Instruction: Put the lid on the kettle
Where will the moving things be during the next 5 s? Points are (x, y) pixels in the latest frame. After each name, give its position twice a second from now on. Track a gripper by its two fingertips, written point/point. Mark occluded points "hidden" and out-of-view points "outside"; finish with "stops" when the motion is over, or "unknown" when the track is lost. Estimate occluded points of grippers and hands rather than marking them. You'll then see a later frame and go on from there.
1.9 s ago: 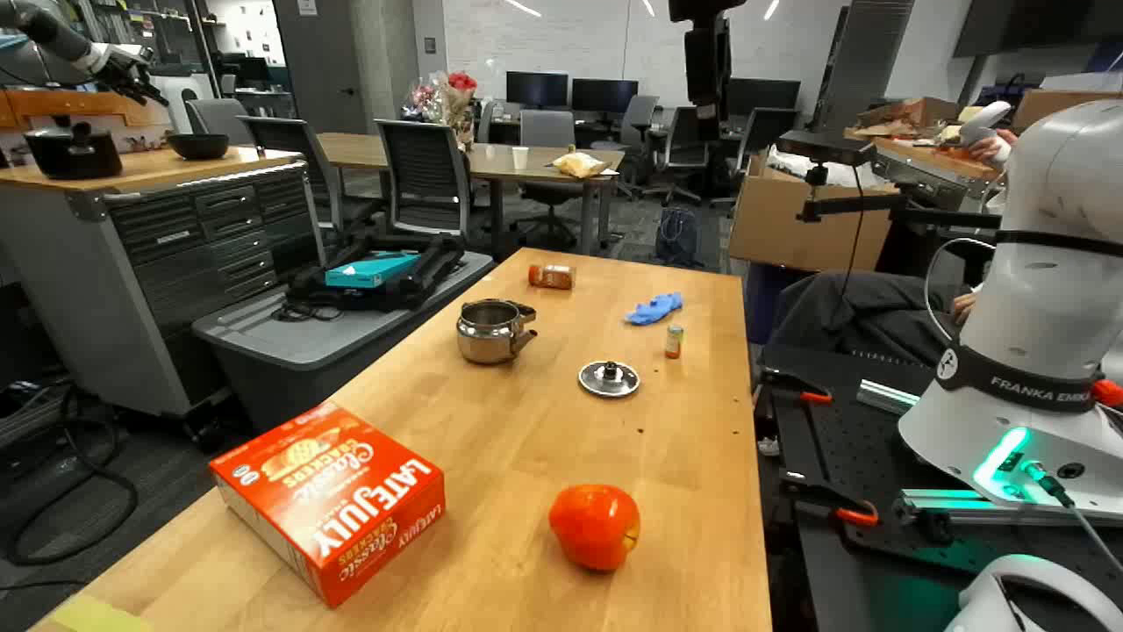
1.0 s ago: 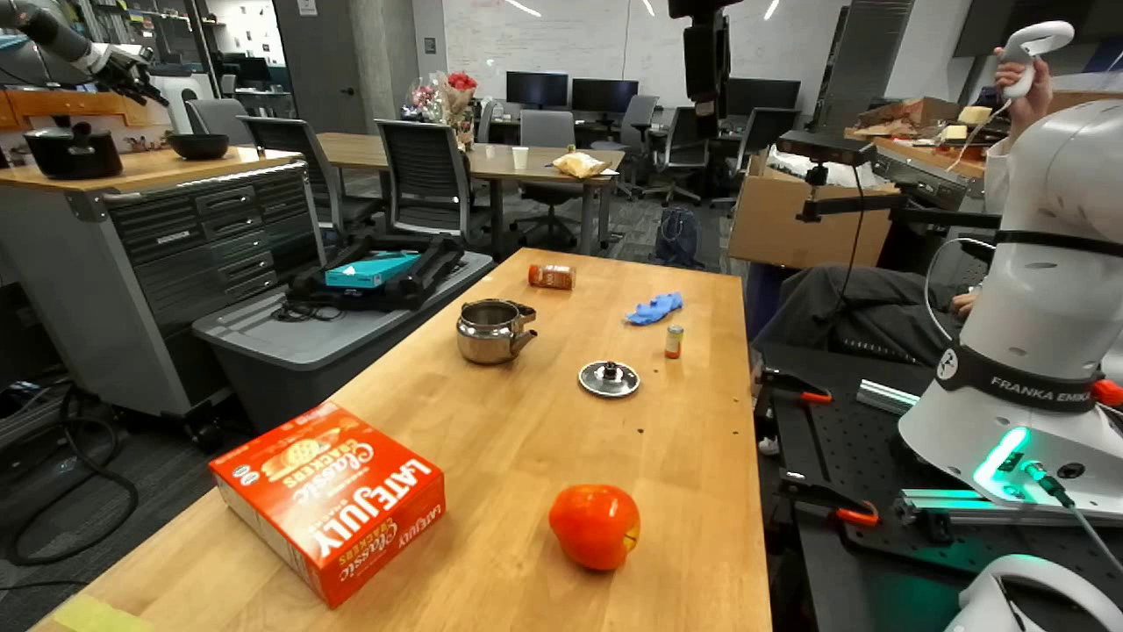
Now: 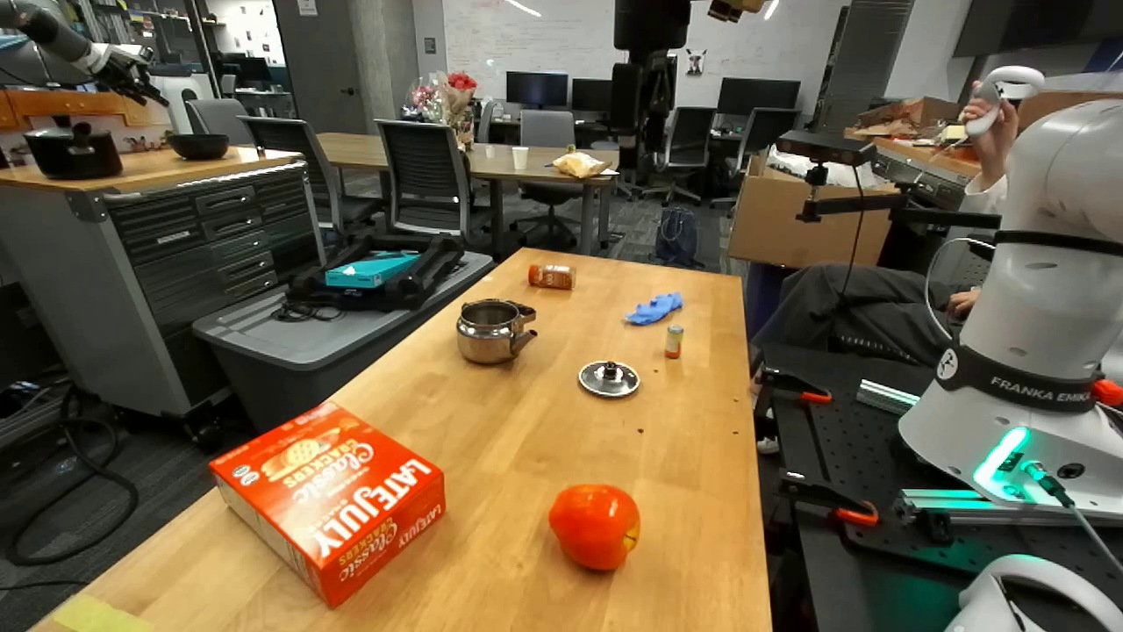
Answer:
steel kettle lid: (609, 377) (609, 377) (609, 377) (609, 377) (609, 377) (609, 377) (609, 377) (609, 377) (609, 377) (605, 373) (594, 358)
gripper: (652, 150)/(629, 167) (636, 188)/(613, 207) (631, 225)/(608, 247) (633, 265)/(607, 291) (625, 288)/(597, 313) (622, 305)/(594, 330) (619, 324)/(592, 350) (628, 345)/(602, 373) (627, 358)/(604, 384) (614, 368)/(605, 376) (610, 365)/(601, 373)

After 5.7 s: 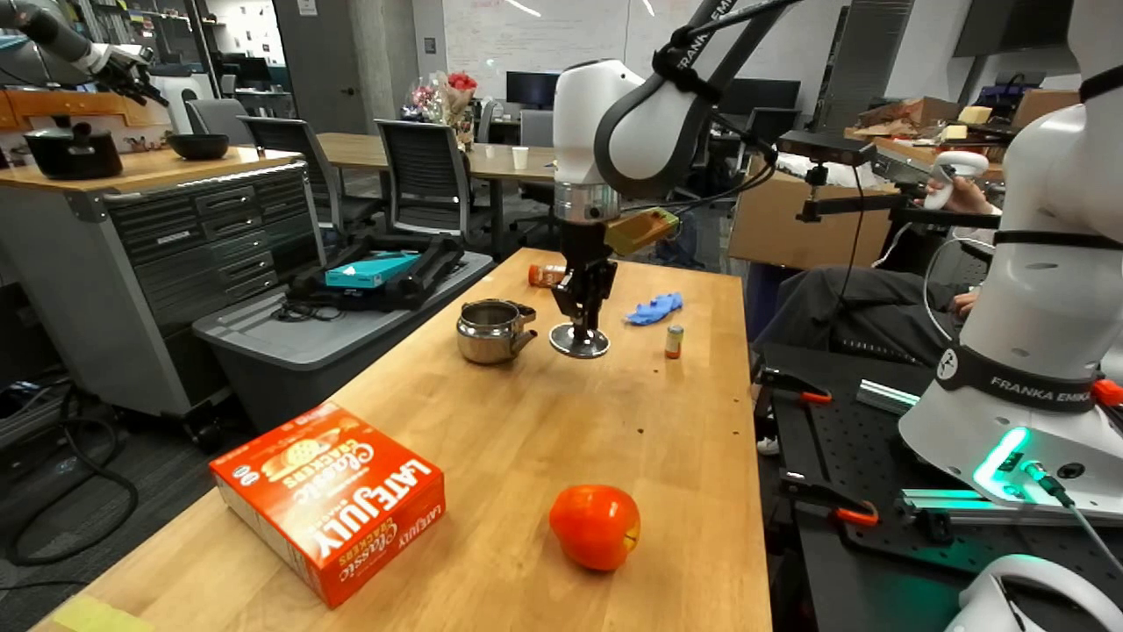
steel kettle lid: (579, 339) (555, 311) (532, 283) (507, 273) (490, 274) (481, 280) (482, 287) stops
gripper: (590, 329)/(581, 336) (570, 299)/(560, 305) (544, 272)/(532, 277) (520, 259)/(506, 264) (499, 262)/(484, 266) (494, 274)/(480, 278) (494, 284)/(479, 288) stops

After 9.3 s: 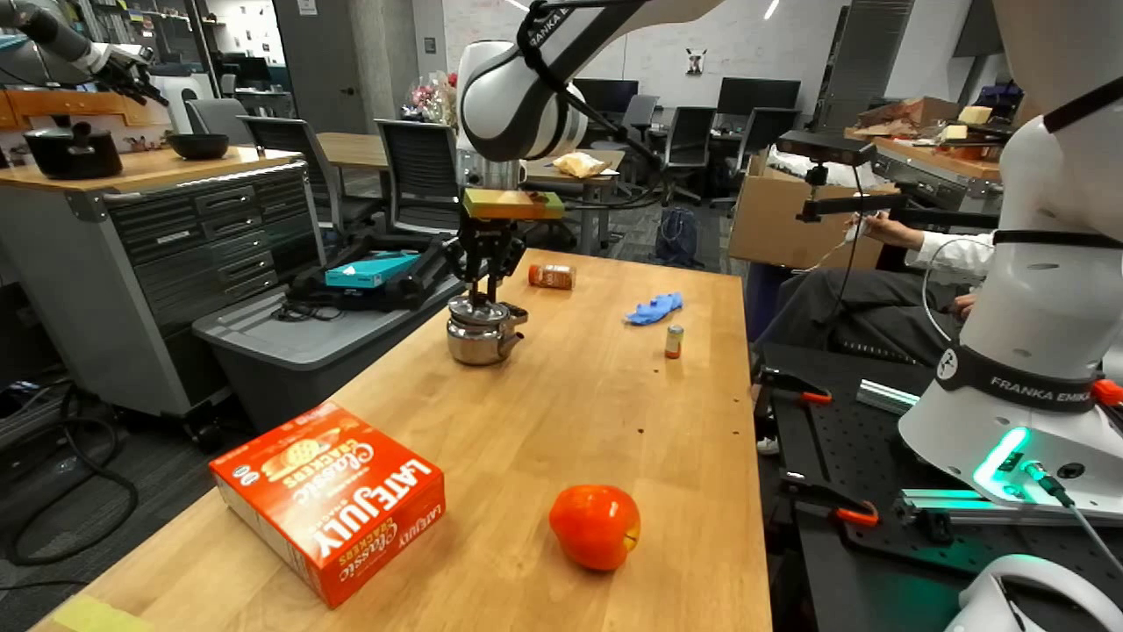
steel kettle lid: (477, 307) (497, 312) (518, 318) stops
small steel kettle: (483, 334) (503, 337) (523, 341) stops
gripper: (491, 301)/(475, 302) (505, 305)/(490, 307) (530, 309)/(515, 313) (534, 304)/(519, 309) (535, 300)/(503, 310) (551, 272)/(504, 287) (569, 233)/(526, 247) (589, 214)/(561, 233) (604, 211)/(595, 232) (628, 207)/(628, 228) (634, 205)/(635, 226)

